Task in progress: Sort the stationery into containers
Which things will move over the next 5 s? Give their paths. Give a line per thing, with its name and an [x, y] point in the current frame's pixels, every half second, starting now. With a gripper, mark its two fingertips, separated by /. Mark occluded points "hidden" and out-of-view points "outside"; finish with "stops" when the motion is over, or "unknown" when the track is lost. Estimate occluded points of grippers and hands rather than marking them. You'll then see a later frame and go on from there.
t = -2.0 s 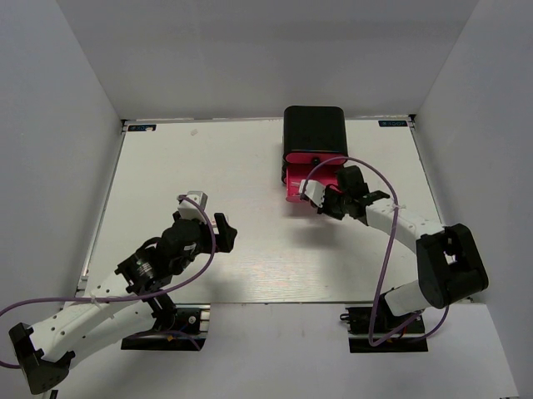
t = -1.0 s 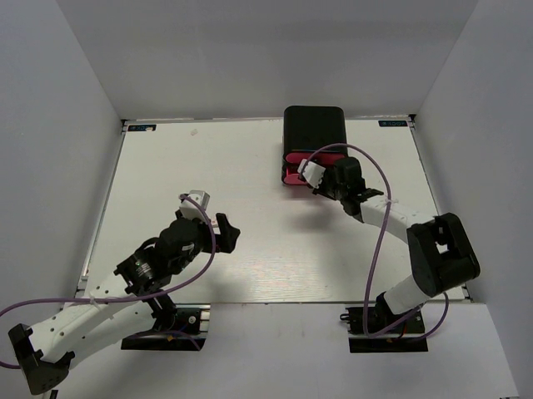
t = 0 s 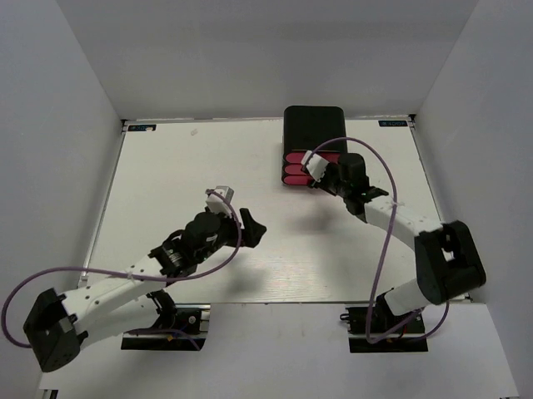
pink bottom drawer: [312, 165] [312, 165] [312, 165] [312, 165] [312, 165] [312, 165] [308, 173] [306, 188] stops
robot's left gripper: [242, 224]/[265, 227] [292, 209]/[299, 207] [306, 202]/[317, 193] [307, 195]/[316, 186] [305, 190]/[313, 181] [309, 186]/[312, 180] [305, 195]/[308, 189] [301, 211]/[309, 199] [281, 219]/[281, 219] [215, 230]/[240, 222] [198, 224]/[223, 218]
robot's right gripper: [323, 175]/[323, 175] [338, 183]/[338, 183] [355, 179]/[355, 179] [357, 180]/[357, 180] [357, 180]/[357, 180] [358, 180]/[358, 180] [358, 182]/[358, 182] [346, 190]/[362, 181] [345, 193]/[358, 184] stops

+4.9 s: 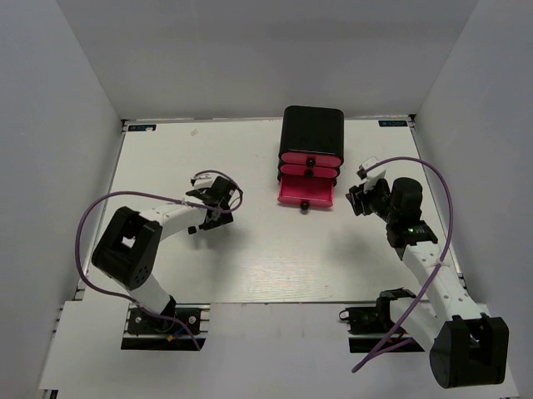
small white eraser: hidden hidden hidden hidden [225, 202] [247, 199] [277, 193] [296, 181] [297, 185] [297, 192] [297, 192]
robot's left gripper: [195, 228]/[220, 221] [206, 219]/[230, 215] [220, 215]/[225, 215] [210, 216]/[234, 215] [218, 199]/[231, 199] [235, 208]/[242, 208] [280, 192]/[286, 191] [294, 182]/[300, 180] [290, 185]/[301, 182] [285, 184]/[285, 184] [218, 208]/[242, 213]
robot's right gripper: [347, 194]/[359, 185] [347, 194]/[360, 185] [347, 194]/[360, 185] [347, 194]/[360, 185] [347, 194]/[360, 185] [345, 195]/[362, 184] [347, 194]/[361, 184] [347, 195]/[362, 185] [348, 195]/[362, 186] [336, 214]/[336, 214] [321, 230]/[321, 230]

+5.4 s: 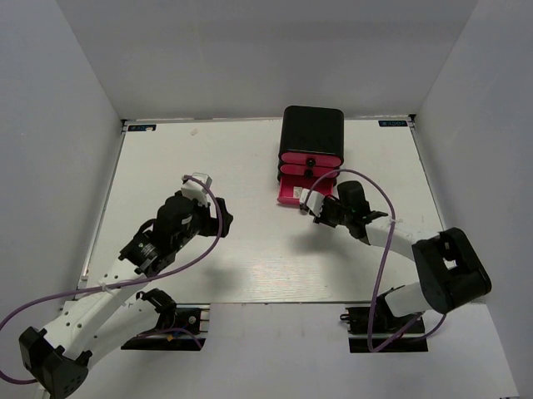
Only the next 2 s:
pink bottom drawer: [306, 188] [307, 185] [307, 178] [309, 166] [309, 165]
robot's right gripper: [314, 211]/[314, 211] [316, 201]/[316, 201] [314, 190]/[314, 190] [312, 182]/[312, 182] [312, 182]/[312, 182]

